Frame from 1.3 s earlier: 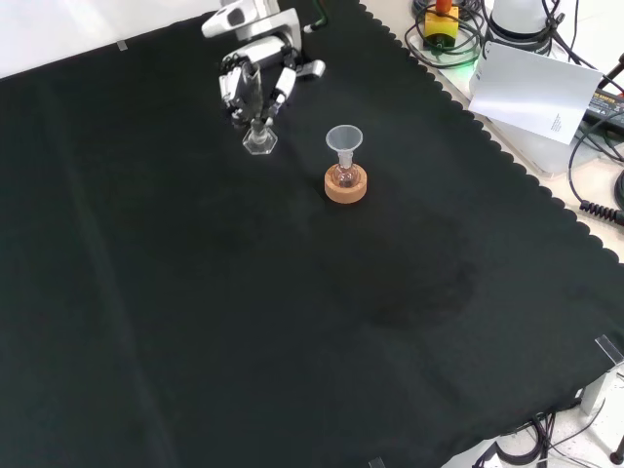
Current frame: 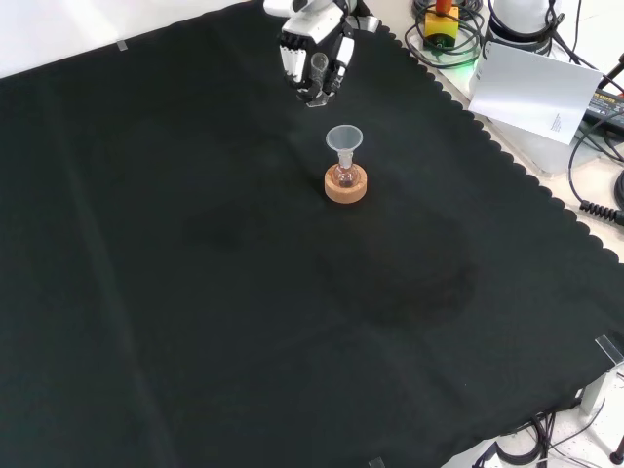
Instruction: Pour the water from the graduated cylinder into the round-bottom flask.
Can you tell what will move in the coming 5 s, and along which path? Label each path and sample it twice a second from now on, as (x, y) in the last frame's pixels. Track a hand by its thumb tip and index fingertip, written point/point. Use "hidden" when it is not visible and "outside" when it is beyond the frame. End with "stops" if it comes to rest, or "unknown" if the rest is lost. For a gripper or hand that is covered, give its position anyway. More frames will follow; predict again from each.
clear graduated cylinder: (317, 79) (325, 80) (330, 82) (333, 84) (332, 86) (331, 87) (332, 88) (333, 89) (333, 89) (333, 88) (324, 74)
white five-fingered robot hand: (330, 92)/(309, 89) (339, 94)/(319, 94) (345, 96)/(325, 102) (346, 99)/(327, 106) (345, 99)/(325, 108) (345, 99)/(325, 110) (345, 99)/(325, 110) (346, 99)/(326, 110) (346, 98)/(326, 110) (345, 96)/(325, 107) (339, 82)/(318, 92)

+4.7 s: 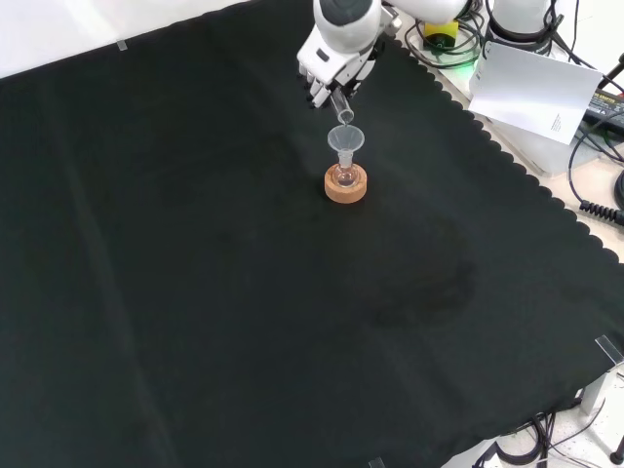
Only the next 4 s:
clear graduated cylinder: (332, 87) (322, 71) (326, 77) (332, 85) (330, 80) (329, 78) (327, 77) (325, 74) (324, 72)
white five-fingered robot hand: (345, 96)/(325, 105) (337, 79)/(316, 89) (340, 85)/(321, 96) (346, 94)/(327, 106) (343, 88)/(325, 101) (342, 86)/(324, 98) (341, 84)/(322, 96) (339, 81)/(319, 92) (337, 79)/(317, 89)

